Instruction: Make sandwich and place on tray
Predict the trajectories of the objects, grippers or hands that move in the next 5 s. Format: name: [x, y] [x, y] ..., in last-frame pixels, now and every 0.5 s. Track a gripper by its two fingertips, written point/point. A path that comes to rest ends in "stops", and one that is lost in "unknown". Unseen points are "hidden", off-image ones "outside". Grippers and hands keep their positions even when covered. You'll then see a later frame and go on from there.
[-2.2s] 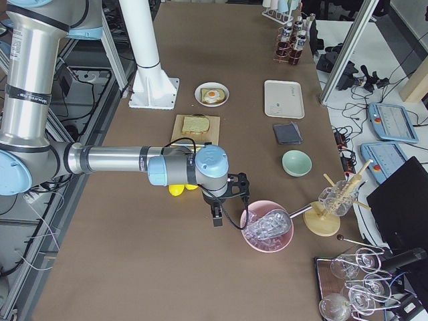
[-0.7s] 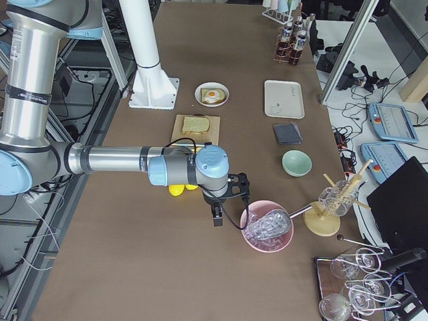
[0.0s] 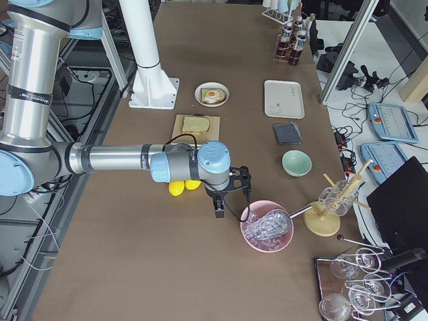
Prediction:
robot's right gripper: [217, 189]/[220, 213] [220, 162]/[221, 183] [216, 130]/[213, 148] [205, 116]/[203, 132] [201, 117]/[199, 130] [199, 122]/[197, 134] [197, 125]/[195, 135] [196, 126]/[195, 135] [195, 130]/[195, 130] [196, 127]/[196, 127] [196, 126]/[196, 126]

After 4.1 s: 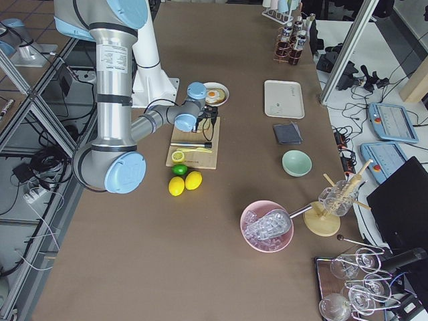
plain bread slice: [196, 124] [196, 124] [196, 124] [196, 124] [198, 122] [199, 119] [207, 105] [210, 97] [211, 93] [211, 90] [211, 90]
robot's right gripper: [195, 129]/[195, 130] [196, 126]/[196, 126] [197, 126]/[197, 127] [202, 125]/[202, 126] [203, 122]/[203, 123] [204, 115]/[204, 115] [210, 103]/[210, 103] [214, 92]/[214, 93] [213, 87]/[213, 88] stops

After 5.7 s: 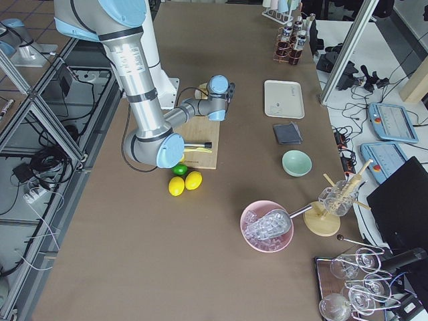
robot's left gripper: outside outside outside outside outside outside outside outside outside/[228, 4] [230, 20]/[230, 26] [227, 49]/[227, 54]
robot's right gripper: [210, 90]/[210, 90] [210, 91]/[210, 92] [212, 90]/[211, 94] [222, 88]/[219, 101] [232, 102]/[230, 119] [234, 127]/[236, 145] [241, 144]/[244, 163] [246, 163]/[251, 181] [247, 164]/[252, 182] [243, 175]/[249, 194] [235, 187]/[241, 208]

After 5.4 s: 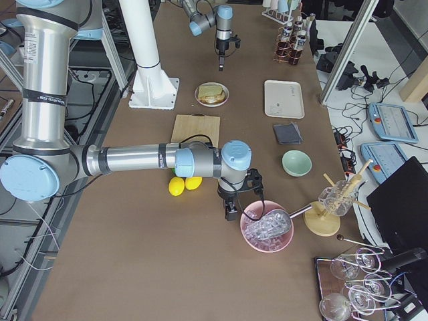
plain bread slice: [210, 91] [210, 91] [210, 91] [213, 89] [215, 87] [218, 85] [236, 82] [253, 83] [268, 86] [276, 89] [280, 91]
round white plate: [212, 94] [212, 94] [212, 94] [214, 92] [217, 90] [219, 88] [238, 85] [255, 86] [270, 88] [278, 92] [282, 93]
bread slice with fried egg: [213, 96] [213, 96] [213, 96] [215, 94] [218, 92] [220, 90] [239, 86] [255, 88] [271, 90] [279, 93] [283, 95]
robot's left gripper: [221, 66]/[221, 72] [216, 77]/[216, 82] [213, 82]/[213, 85] [211, 85]/[211, 85] [211, 84]/[211, 84] [219, 78]/[219, 78] [237, 74]/[237, 74] [256, 75]/[256, 75] [267, 78]/[267, 79] [275, 81]/[275, 81] [278, 82]/[279, 82]
robot's right gripper: [222, 195]/[227, 217] [212, 196]/[216, 218] [210, 197]/[214, 219] [209, 198]/[213, 220] [209, 198]/[213, 220] [209, 198]/[213, 220] [210, 198]/[214, 220] [211, 197]/[215, 219] [211, 194]/[216, 217] [213, 192]/[217, 214] [213, 191]/[218, 213]

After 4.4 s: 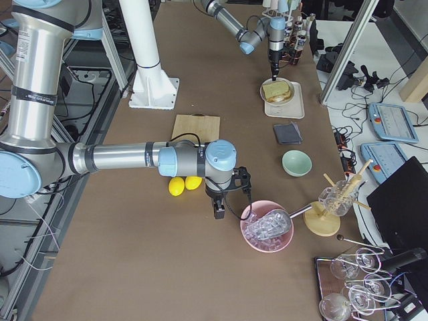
robot's left gripper: [274, 81]/[274, 81] [278, 81]/[278, 82] [280, 83]/[280, 83] [279, 84]/[279, 85] [279, 84]/[279, 85] [281, 77]/[283, 80] [269, 55]/[271, 59] [253, 24]/[252, 31] outside/[238, 6] outside outside

